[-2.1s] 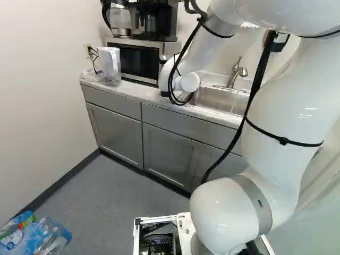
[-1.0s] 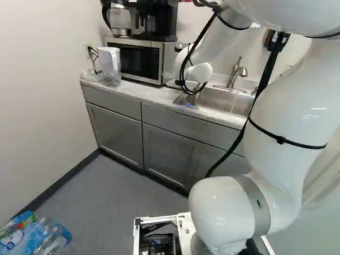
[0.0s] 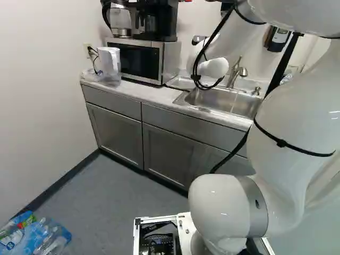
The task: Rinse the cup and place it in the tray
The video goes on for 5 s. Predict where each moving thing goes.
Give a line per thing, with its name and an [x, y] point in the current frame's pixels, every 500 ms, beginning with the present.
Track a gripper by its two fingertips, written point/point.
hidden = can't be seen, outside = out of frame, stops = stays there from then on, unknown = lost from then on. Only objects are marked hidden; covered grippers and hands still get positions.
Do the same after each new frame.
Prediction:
black cup: [197, 69] [204, 75] [211, 81] [217, 88] [224, 94] [231, 100] stops
robot gripper: [191, 65]/[204, 66] [198, 71]/[211, 73] [205, 77]/[218, 79] [212, 84]/[224, 86] [218, 90]/[231, 92] [225, 95]/[238, 98] stops

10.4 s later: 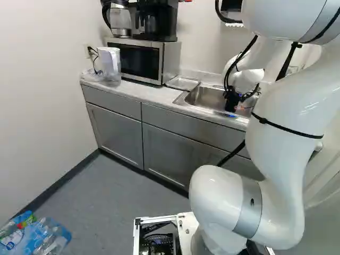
black cup: [232, 101] [232, 101] [231, 100] [227, 97] [221, 91] [217, 84] [214, 78] [213, 75] [214, 73] stops
robot gripper: [226, 96]/[239, 99] [225, 95]/[239, 99] [225, 95]/[238, 98] [220, 92]/[234, 95] [214, 85]/[228, 88] [210, 79]/[224, 81] [207, 73]/[221, 75] [207, 69]/[220, 72] [207, 67]/[221, 70] [208, 64]/[221, 68] [209, 63]/[221, 69]

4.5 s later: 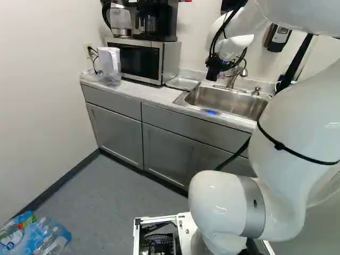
robot gripper: [208, 64]/[222, 67] [209, 63]/[221, 69] [210, 61]/[220, 71] [212, 60]/[218, 73] [213, 60]/[216, 73] [214, 59]/[215, 73] stops

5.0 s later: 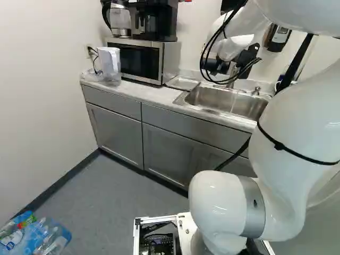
robot gripper: [216, 58]/[214, 73] [216, 58]/[214, 73] [215, 58]/[214, 73] [214, 59]/[215, 73] [212, 59]/[216, 73] [212, 60]/[218, 72] [211, 61]/[220, 71] [209, 63]/[221, 69] [208, 64]/[222, 68] [207, 64]/[221, 67] [200, 62]/[214, 65]

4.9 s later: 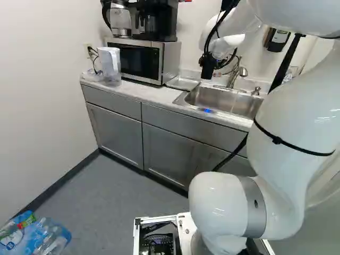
black cup: [208, 69] [200, 67] [192, 67] [187, 67] [185, 68] [184, 71] [183, 74] stops
robot gripper: [201, 63]/[215, 65] [193, 62]/[207, 64] [186, 63]/[199, 64] [180, 64]/[193, 65] [178, 65]/[191, 66] [178, 67]/[190, 69] [176, 69]/[192, 71] [174, 71]/[193, 73] [174, 68]/[194, 70] [175, 63]/[194, 66] [175, 61]/[195, 63]

